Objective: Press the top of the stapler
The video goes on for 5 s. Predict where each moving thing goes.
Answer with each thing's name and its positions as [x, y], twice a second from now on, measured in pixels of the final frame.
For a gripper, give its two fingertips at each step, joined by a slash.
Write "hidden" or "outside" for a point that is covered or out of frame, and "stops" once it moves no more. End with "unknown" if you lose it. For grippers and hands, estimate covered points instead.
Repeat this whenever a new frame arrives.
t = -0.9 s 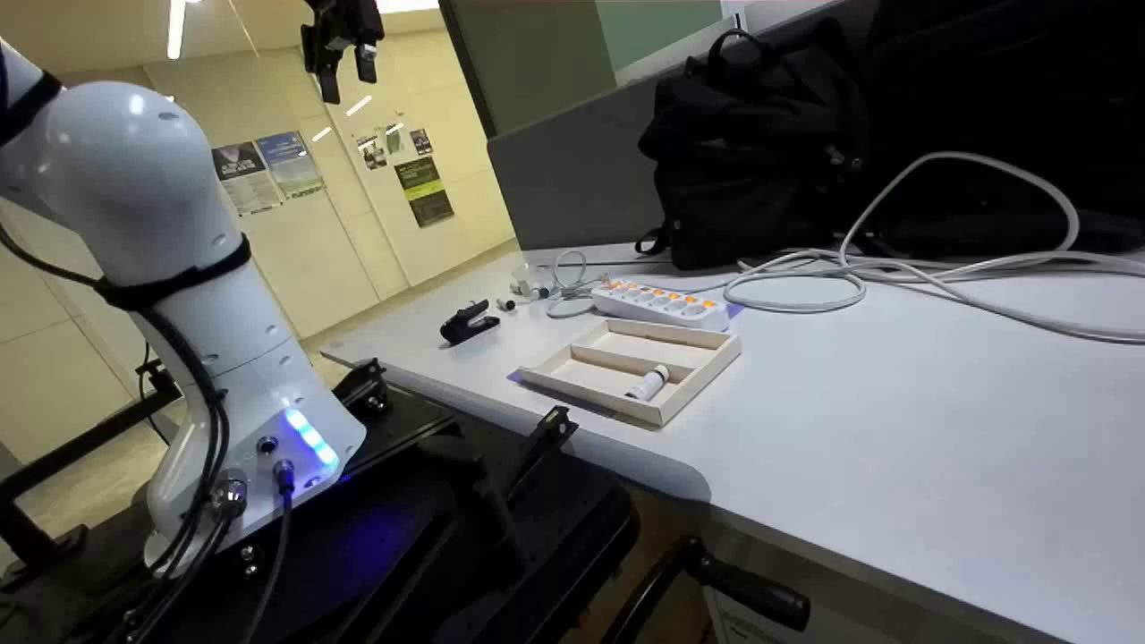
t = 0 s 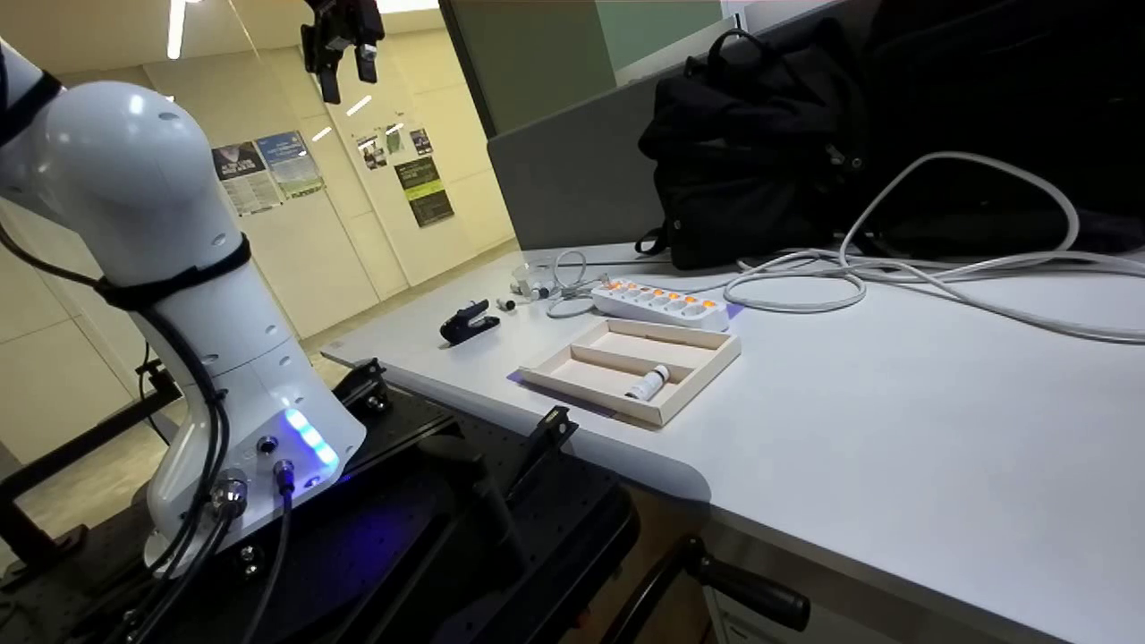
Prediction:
black robot gripper: [333, 102]/[370, 82] [369, 136]/[403, 121] [404, 171]/[436, 160] [427, 195]/[452, 188] [440, 213]/[456, 208] [453, 231]/[461, 228] [447, 243]/[453, 241] [446, 283]/[452, 281] [458, 292]/[463, 290] stops

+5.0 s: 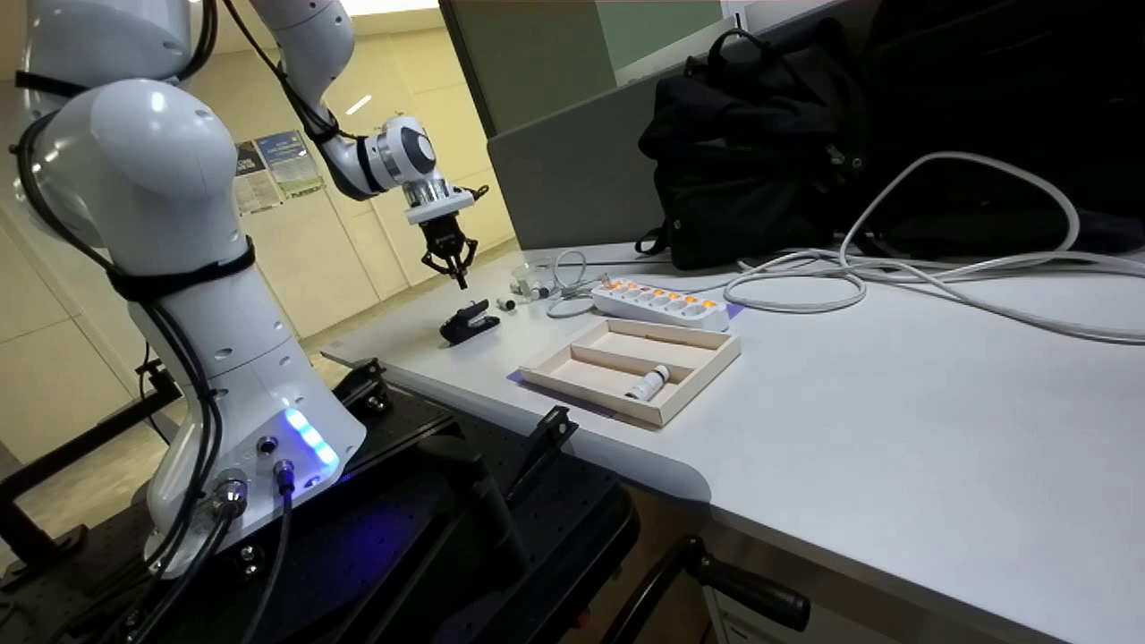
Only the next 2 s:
black robot gripper: [462, 290]/[467, 288] [468, 303]/[474, 301] [470, 308]/[476, 306] stops

